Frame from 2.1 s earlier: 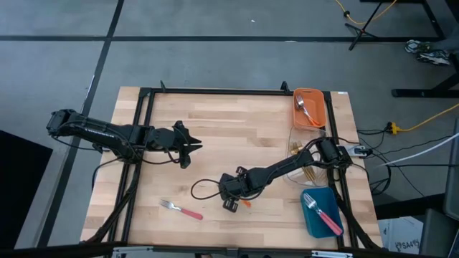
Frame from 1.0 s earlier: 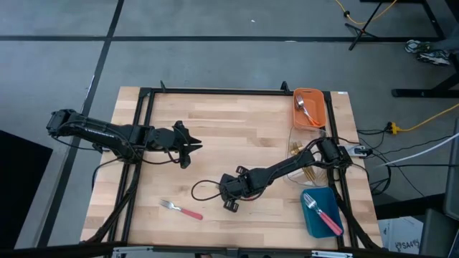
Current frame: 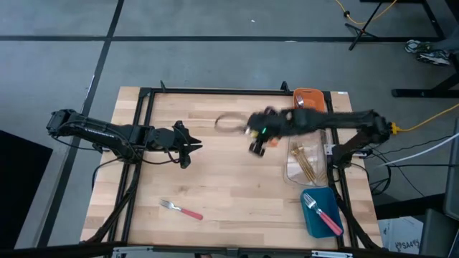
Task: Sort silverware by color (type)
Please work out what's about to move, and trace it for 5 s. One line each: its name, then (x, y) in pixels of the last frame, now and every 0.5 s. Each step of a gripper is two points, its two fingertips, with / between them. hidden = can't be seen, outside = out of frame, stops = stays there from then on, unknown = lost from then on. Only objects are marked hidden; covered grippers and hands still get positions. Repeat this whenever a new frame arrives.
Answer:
orange-handled utensil: (266, 135) (298, 98) (304, 87) (303, 99) (302, 105) (302, 106) (302, 108) (302, 108) (302, 108) (301, 108) (298, 110)
robot's right gripper: (250, 135)/(250, 135) (287, 91)/(287, 91) (306, 79)/(306, 79) (304, 98)/(304, 98) (302, 101)/(302, 101) stops

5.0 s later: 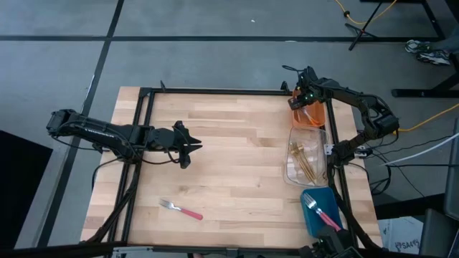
robot's left gripper: (201, 143)/(202, 146) (203, 142)/(204, 145) (209, 139)/(209, 143) (212, 141)/(212, 144) (219, 169)/(219, 173) (202, 203)/(201, 207) (181, 213)/(180, 216) (179, 207)/(178, 211) stops
robot's right gripper: (301, 102)/(303, 101) (301, 102)/(303, 101) (301, 103)/(304, 102) (301, 97)/(303, 97) (281, 117)/(283, 115) (276, 133)/(278, 130) stops

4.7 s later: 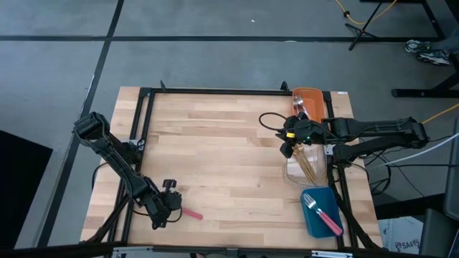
pink-handled fork: (181, 210) (181, 210) (181, 210) (181, 210) (181, 210) (186, 209) (209, 197) (226, 182) (229, 166) (230, 158) (230, 156)
robot's left gripper: (177, 206)/(176, 209) (176, 205)/(176, 208) (177, 206)/(177, 210) (178, 206)/(177, 209) (178, 206)/(178, 209) (182, 207)/(181, 208) (204, 195)/(204, 196) (220, 182)/(220, 183) (225, 168)/(225, 169) (226, 159)/(226, 159) (226, 159)/(226, 159)
robot's right gripper: (276, 134)/(278, 132) (276, 134)/(278, 132) (276, 134)/(278, 132) (276, 135)/(278, 132) (276, 135)/(278, 132) (276, 135)/(278, 132) (272, 139)/(274, 134) (258, 147)/(258, 138) (240, 157)/(239, 147) (233, 161)/(231, 151) (229, 161)/(227, 152)

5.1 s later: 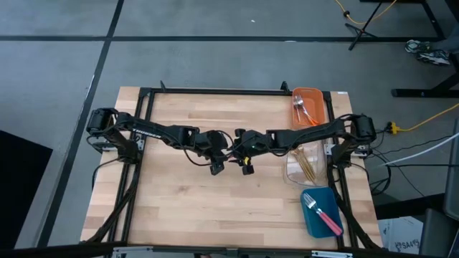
pink-handled fork: (230, 156) (230, 156) (230, 156) (230, 157) (233, 157) (242, 158) (262, 169) (286, 189) (308, 205) (326, 218) (329, 216)
robot's left gripper: (227, 159)/(227, 159) (227, 159)/(227, 159) (227, 159)/(227, 159) (227, 157)/(227, 159) (227, 156)/(228, 158) (227, 156)/(227, 157) (223, 144)/(224, 147) stops
robot's right gripper: (229, 161)/(227, 151) (230, 161)/(228, 152) (230, 159)/(229, 155) (230, 158)/(229, 157) (230, 158)/(230, 157) (240, 158)/(240, 157) (255, 167)/(255, 167) (281, 191)/(281, 190) (304, 215)/(304, 214) (322, 224)/(323, 223) (330, 218)/(330, 217)

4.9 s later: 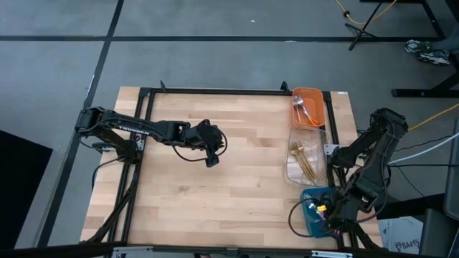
pink-handled fork: (330, 217) (325, 214) (320, 212) hidden hidden hidden (316, 219) (316, 219) hidden (317, 221) (317, 221)
robot's left gripper: (223, 144)/(224, 146) (223, 144)/(224, 146) (223, 144)/(224, 146) (223, 144)/(224, 146) (223, 144)/(224, 146) (223, 144)/(224, 146) (223, 144)/(224, 146) (223, 144)/(224, 146) (223, 144)/(224, 146) (234, 140)/(234, 143) (230, 131)/(230, 134)
robot's right gripper: (327, 223)/(328, 222) (329, 209)/(329, 208) (327, 210)/(327, 209) (322, 209)/(323, 208) (321, 209)/(322, 208) (319, 211)/(320, 210) (319, 211)/(320, 210) (318, 213)/(321, 209) (324, 211)/(327, 207) (302, 195)/(304, 190) (288, 154)/(289, 148)

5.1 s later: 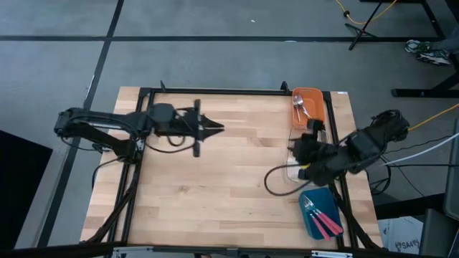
robot's left gripper: (225, 127)/(225, 130) (181, 117)/(181, 119) (158, 122)/(158, 124) (166, 129)/(166, 132) (178, 136)/(178, 138) (180, 137)/(180, 139) (181, 137)/(181, 140) (181, 137)/(181, 140) (181, 139)/(181, 141) (184, 142)/(184, 144) (184, 142)/(184, 145)
robot's right gripper: (288, 148)/(290, 142) (299, 123)/(301, 116) (303, 126)/(304, 120) (299, 138)/(299, 132) (300, 139)/(301, 133) (291, 148)/(291, 143) (284, 148)/(284, 143) (283, 140)/(284, 135) stops

